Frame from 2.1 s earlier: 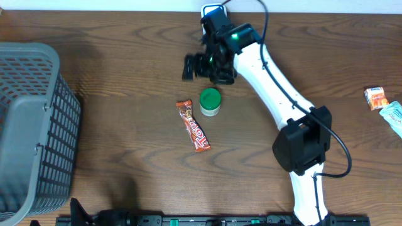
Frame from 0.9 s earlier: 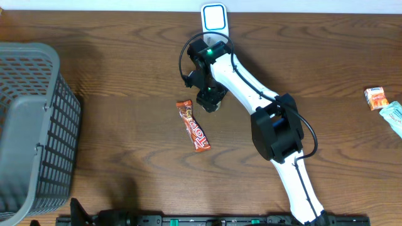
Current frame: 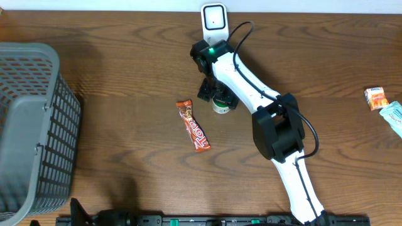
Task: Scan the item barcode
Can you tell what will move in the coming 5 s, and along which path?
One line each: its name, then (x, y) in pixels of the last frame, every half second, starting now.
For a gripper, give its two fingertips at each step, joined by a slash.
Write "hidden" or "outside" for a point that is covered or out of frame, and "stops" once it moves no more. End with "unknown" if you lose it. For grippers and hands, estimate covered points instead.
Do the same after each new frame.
white jar with green lid: (222, 101) (222, 101) (222, 101) (222, 101) (228, 106) (230, 106) (227, 106) hidden hidden hidden hidden
robot's right gripper: (210, 100)/(233, 108) (208, 96)/(238, 98) (207, 103)/(235, 99) (213, 105)/(231, 102) (215, 110)/(234, 110) (217, 110)/(235, 112) (213, 109)/(231, 112) (212, 88)/(229, 91) outside outside (208, 4)/(226, 1)

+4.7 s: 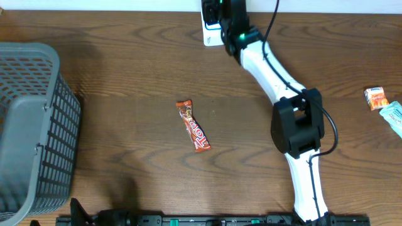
white jar with green lid: hidden hidden hidden hidden (394, 77) (391, 82) (388, 88) (384, 94) (385, 97) stops
small orange box: (376, 98) (376, 98) (376, 98) (376, 98) (376, 98) (376, 98) (374, 101) (370, 107) (368, 110) (366, 113) (366, 113)
robot's right gripper: outside (207, 12)/(224, 9) (215, 13)/(233, 9) (297, 36)/(318, 40) (382, 61)/(398, 74) (392, 68)/outside (382, 79)/(391, 95) (380, 81)/(388, 97) (375, 89)/(384, 110) (388, 76)/(399, 104) (311, 31)/(333, 54)

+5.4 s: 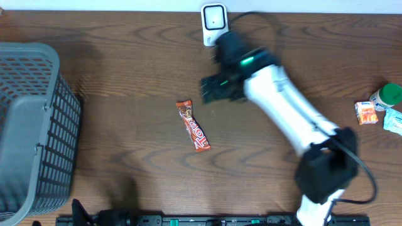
red candy bar: (193, 126) (193, 126) (193, 126) (213, 111) (233, 96) (248, 102) (240, 118) (238, 122) (239, 121) (235, 127) (234, 131)
robot's right gripper: (198, 99)/(228, 93) (187, 132)/(213, 120) (184, 142)/(202, 134) (200, 147)/(200, 147) (242, 120)/(242, 120) (262, 118)/(262, 118) (229, 144)/(249, 137) (212, 114)/(232, 105) (222, 107)/(239, 99) (230, 106)/(230, 106) (189, 114)/(189, 114)

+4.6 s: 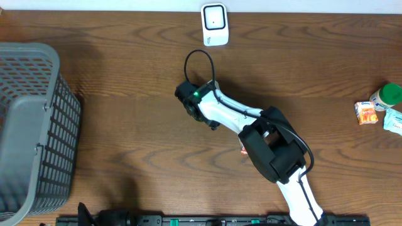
red candy bar: (234, 129) (234, 131) (234, 131) (234, 131) (234, 131) (231, 131) (228, 126) (261, 134) (272, 136) stops
robot's right gripper: (230, 110)/(230, 110) (188, 110)/(188, 110) (216, 121)/(234, 122) (265, 123)/(292, 134) (253, 145)/(270, 157) (238, 138)/(253, 149) (240, 145)/(240, 145) (273, 137)/(273, 137) (286, 114)/(286, 114) (267, 123)/(267, 123) (263, 120)/(294, 130)

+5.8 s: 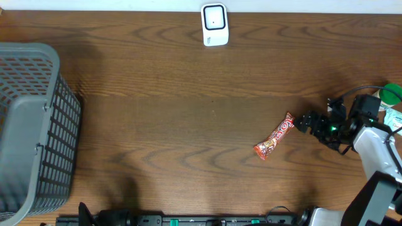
red candy bar: (275, 136) (275, 137) (274, 137) (273, 137) (273, 137) (273, 137) (273, 137) (269, 137) (234, 113) (192, 109) (200, 125)
robot's right gripper: (295, 121)/(317, 133) (285, 114)/(299, 123) (284, 116)/(288, 120) (285, 119)/(301, 129) (268, 138)/(291, 145) (262, 148)/(286, 157) (262, 149)/(282, 157) (265, 149)/(275, 153) (232, 124)/(232, 124) (194, 126)/(194, 126) (202, 144)/(202, 144)

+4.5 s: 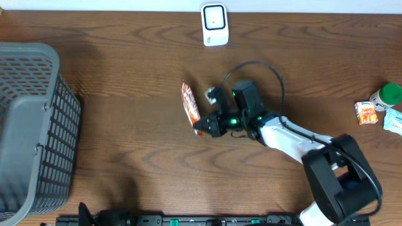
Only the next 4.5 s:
red candy bar: (192, 109) (200, 125) (203, 132) (203, 132) (203, 132) (203, 132) (204, 132) (207, 131) (211, 130) (214, 129)
robot's right gripper: (194, 126)/(194, 126) (202, 144)/(202, 144) (203, 149)/(216, 150) (226, 114)/(226, 114) (201, 124)/(201, 124) (192, 126)/(192, 126) (195, 133)/(195, 133) (209, 135)/(209, 135) (222, 126)/(225, 127) (209, 117)/(209, 117)

